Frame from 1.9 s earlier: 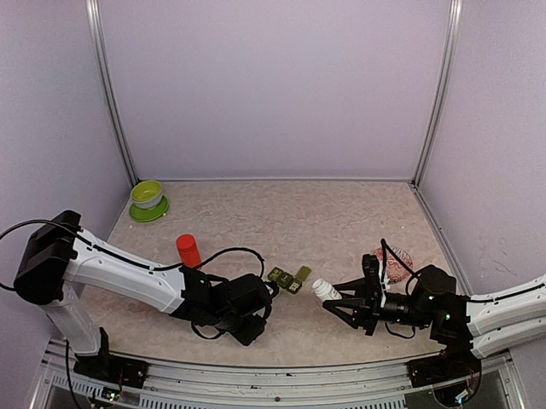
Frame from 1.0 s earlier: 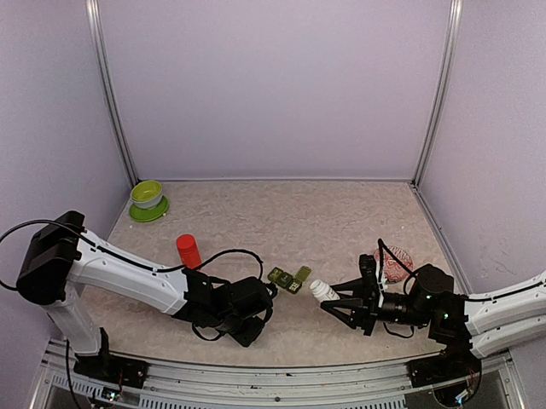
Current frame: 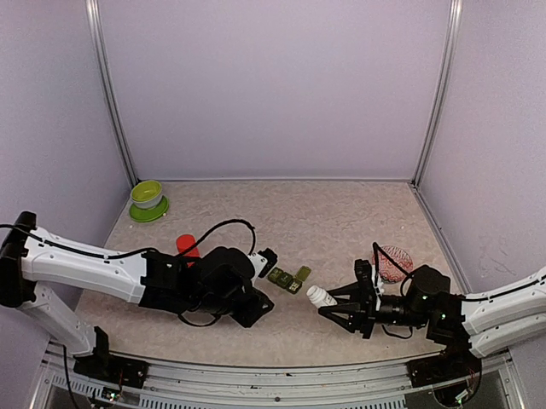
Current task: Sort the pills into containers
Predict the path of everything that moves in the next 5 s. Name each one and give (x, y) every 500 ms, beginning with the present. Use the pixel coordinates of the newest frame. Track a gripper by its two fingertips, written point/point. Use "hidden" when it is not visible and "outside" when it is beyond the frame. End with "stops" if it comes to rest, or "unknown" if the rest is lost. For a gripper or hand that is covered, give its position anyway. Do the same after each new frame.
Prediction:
white pill bottle: (322, 299) (313, 300) (305, 301) (306, 303) (307, 303) (308, 296) (304, 290) (298, 286) (291, 287) (286, 293) (288, 290)
white bottle cap: hidden hidden (292, 294) (294, 296) (295, 297) (295, 287) (292, 282) (287, 278) (281, 279) (275, 286) (277, 283)
robot's left gripper: (262, 300)/(271, 307) (278, 280)/(286, 286) (288, 286)/(294, 291) (290, 290)/(296, 294) (292, 293)/(298, 297) (284, 286)/(302, 301) (283, 274)/(299, 290) (285, 276)/(303, 292) (285, 274)/(304, 290) (286, 273)/(304, 288) (283, 267)/(301, 281)
robot's right gripper: (320, 309)/(322, 297) (305, 311)/(307, 298) (300, 311)/(302, 297) (301, 312)/(303, 298) (303, 313)/(306, 299) (303, 307)/(307, 293) (298, 300)/(303, 287) (296, 298)/(302, 286) (287, 300)/(293, 288) (280, 307)/(285, 294) (296, 285)/(302, 272)

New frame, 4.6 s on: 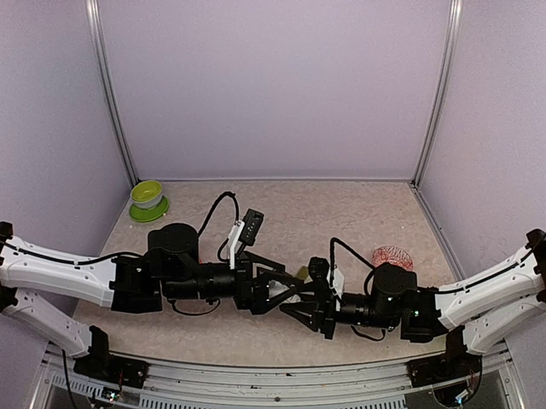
white pill bottle: (285, 294) (289, 289) (291, 286) (282, 292) (292, 286) (289, 284) (279, 293) (287, 291) (297, 288) stops
white bottle cap: (274, 287) (278, 281) (281, 278) (270, 285) (280, 277) (279, 276) (270, 287) (276, 283) (285, 280) stops
robot's left gripper: (285, 269)/(303, 285) (283, 268)/(301, 282) (280, 271)/(299, 285) (289, 271)/(302, 287) (266, 260)/(286, 271) (277, 275)/(296, 288) (278, 276)/(297, 289) (271, 272)/(293, 282) (273, 277)/(289, 281) (282, 286)/(292, 288) (282, 285)/(292, 287)
robot's right gripper: (281, 305)/(286, 292) (295, 286)/(302, 274) (287, 295)/(294, 283) (279, 304)/(285, 291) (288, 300)/(293, 287) (287, 295)/(293, 282) (273, 301)/(280, 289) (278, 301)/(283, 287) (291, 297)/(297, 283) stops

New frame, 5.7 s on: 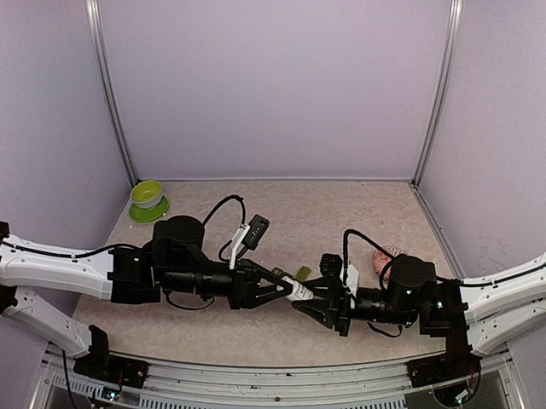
white pill bottle: (300, 292) (295, 303) (294, 291) (290, 281) (276, 283) (271, 287) (286, 290) (288, 292) stops
white bottle cap: (288, 285) (282, 295) (283, 281) (279, 270) (266, 275) (261, 278) (274, 279) (276, 282) stops
robot's left gripper: (286, 285)/(291, 289) (285, 289)/(289, 305) (272, 267)/(286, 277) (275, 270)/(290, 276) (273, 269)/(290, 275) (271, 268)/(287, 276) (263, 263)/(277, 269) (274, 274)/(284, 279) (279, 277)/(288, 282) (280, 279)/(287, 283) (281, 281)/(286, 284)
robot's right gripper: (293, 303)/(298, 289) (290, 317)/(293, 303) (285, 302)/(290, 289) (284, 290)/(291, 278) (269, 294)/(276, 282) (260, 298)/(267, 285) (287, 298)/(293, 284) (285, 302)/(290, 288) stops

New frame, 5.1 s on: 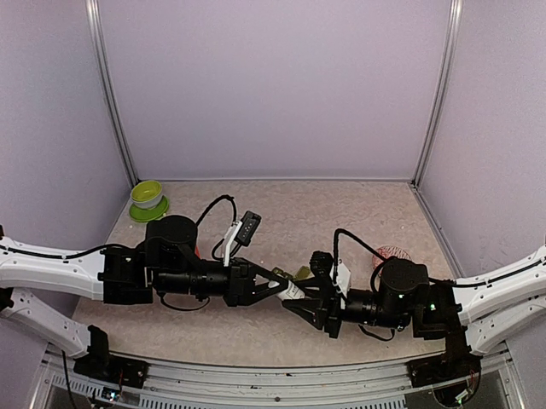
white pill bottle: (291, 291) (269, 275) (252, 267) (241, 265) (234, 265) (234, 265) hidden hidden hidden hidden hidden
white bottle cap: (277, 285) (256, 268) hidden hidden hidden (233, 258) hidden hidden hidden hidden hidden
robot's left gripper: (281, 281)/(286, 284) (264, 265)/(271, 268) (235, 261)/(244, 262) (231, 258)/(240, 260) (229, 257)/(240, 260) (223, 251)/(248, 257) (245, 255)/(270, 262) (256, 266)/(279, 273) (264, 272)/(282, 277) (270, 275)/(285, 280) (273, 274)/(285, 278)
robot's right gripper: (284, 302)/(290, 287) (285, 300)/(310, 265) (294, 293)/(322, 265) (298, 292)/(326, 268) (303, 287)/(332, 267) (303, 289)/(331, 274) (310, 276)/(335, 271) (303, 282)/(325, 280) (300, 279)/(320, 278) (298, 280)/(318, 278) (293, 281)/(311, 280)

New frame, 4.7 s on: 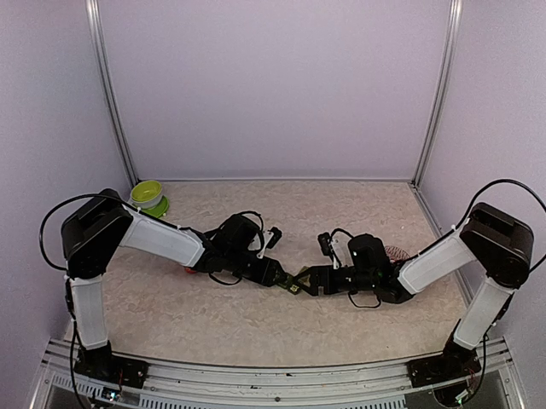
robot's left gripper: (273, 274)/(285, 278) (275, 274)/(286, 278) (276, 274)/(287, 277) (277, 273)/(287, 277) (277, 273)/(287, 277) (276, 273)/(287, 276) (276, 273)/(287, 276) (276, 272)/(287, 276) (271, 270)/(288, 274) (260, 257)/(284, 262) (259, 249)/(284, 254)
robot's right gripper: (294, 279)/(313, 278) (292, 277)/(310, 275) (290, 274)/(302, 270) (292, 279)/(299, 277) (294, 284)/(300, 283) (290, 285)/(296, 284) (287, 288)/(292, 286) (286, 287)/(293, 285) (286, 285)/(300, 277) (298, 299)/(318, 289) (289, 289)/(311, 278)

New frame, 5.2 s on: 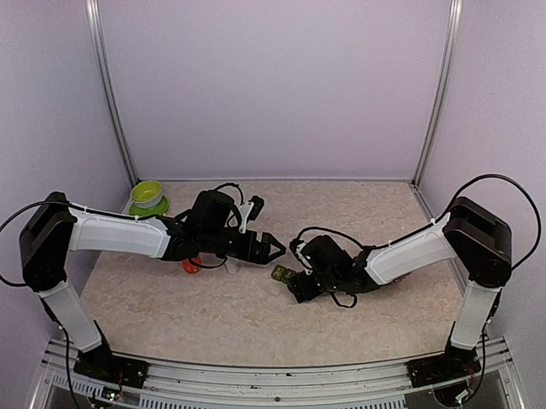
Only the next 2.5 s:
robot's left gripper: (260, 246)/(284, 251) (259, 249)/(284, 254) (247, 232)/(273, 237) (196, 208)/(226, 211) (151, 206)/(183, 201) (129, 212)/(157, 204)
robot's right gripper: (289, 287)/(312, 275) (292, 279)/(314, 265) (295, 284)/(321, 266) (327, 240)/(357, 223) (367, 233)/(398, 223) (394, 220)/(425, 214)

